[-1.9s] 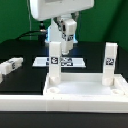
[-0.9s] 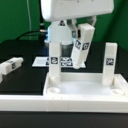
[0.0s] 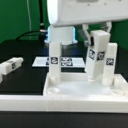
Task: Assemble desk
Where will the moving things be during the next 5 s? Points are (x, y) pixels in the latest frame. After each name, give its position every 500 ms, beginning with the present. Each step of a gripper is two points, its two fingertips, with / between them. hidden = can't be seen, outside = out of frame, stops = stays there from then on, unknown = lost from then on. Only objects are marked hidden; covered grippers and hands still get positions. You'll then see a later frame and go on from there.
white desk leg: (97, 55) (99, 56) (102, 57) (115, 56) (116, 57) (116, 59) (118, 61) (121, 64) (120, 66) (118, 68) (117, 71)
gripper: (93, 45)/(103, 44) (89, 46)/(100, 44) (93, 48)/(105, 46) (104, 45)/(117, 43) (110, 47)/(123, 46) (109, 47)/(122, 46) (112, 49)/(124, 48) (115, 53)/(127, 52) (114, 55)/(126, 54) (112, 57)/(124, 56) (112, 61)/(124, 61)

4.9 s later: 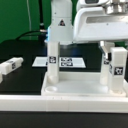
gripper: (112, 61)/(124, 60) (112, 62)/(127, 61) (106, 61)/outside (104, 55)/outside (106, 59)/outside (109, 61)/outside (106, 60)/outside (108, 60)/(125, 59) (110, 60)/(122, 59) (112, 60)/(125, 60) (114, 59)/(126, 61)

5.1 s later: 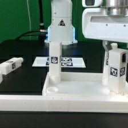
gripper: (114, 59)/(125, 61) (112, 59)/outside (107, 60)/outside (109, 63)/outside (111, 63)/outside (117, 63)/(127, 62) (115, 63)/(127, 62) (115, 62)/outside (116, 62)/(127, 64) (111, 61)/outside (107, 62)/outside

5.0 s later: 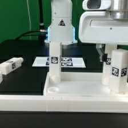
white desk leg: (119, 72) (119, 72) (119, 72) (118, 73) (117, 73) (116, 73) (116, 73) (117, 73) stops
gripper: (107, 62)/outside (107, 64)/outside (109, 65)/outside (114, 64)/(125, 63) (112, 64)/(125, 64) (112, 64)/(124, 65) (114, 63)/(124, 66) (106, 62)/outside (103, 64)/outside (107, 65)/outside (112, 65)/outside

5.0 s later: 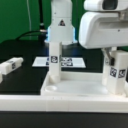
gripper: (112, 65)/outside (113, 65)/(123, 64) (111, 65)/(124, 65) (114, 64)/(126, 66) (116, 64)/(126, 67) (108, 64)/outside (105, 65)/outside (106, 67)/outside (109, 67)/outside (113, 67)/(124, 66) (111, 66)/(123, 66)

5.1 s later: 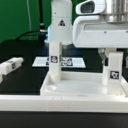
white desk leg: (115, 74) (115, 74) (115, 74) (116, 74) (116, 74) (116, 74) (116, 74) (116, 74) (113, 74) (108, 74) (105, 73)
white desk top: (83, 85) (83, 85) (83, 85) (83, 85) (83, 85) (83, 85) (83, 85) (83, 85) (81, 84) (79, 83) (78, 82)
gripper: (110, 66)/(123, 66) (112, 65)/(123, 67) (114, 65)/(123, 68) (108, 64)/outside (104, 65)/outside (103, 65)/outside (105, 66)/outside (112, 65)/(124, 65) (110, 65)/(123, 66) (103, 64)/(115, 66) (96, 63)/(113, 67)

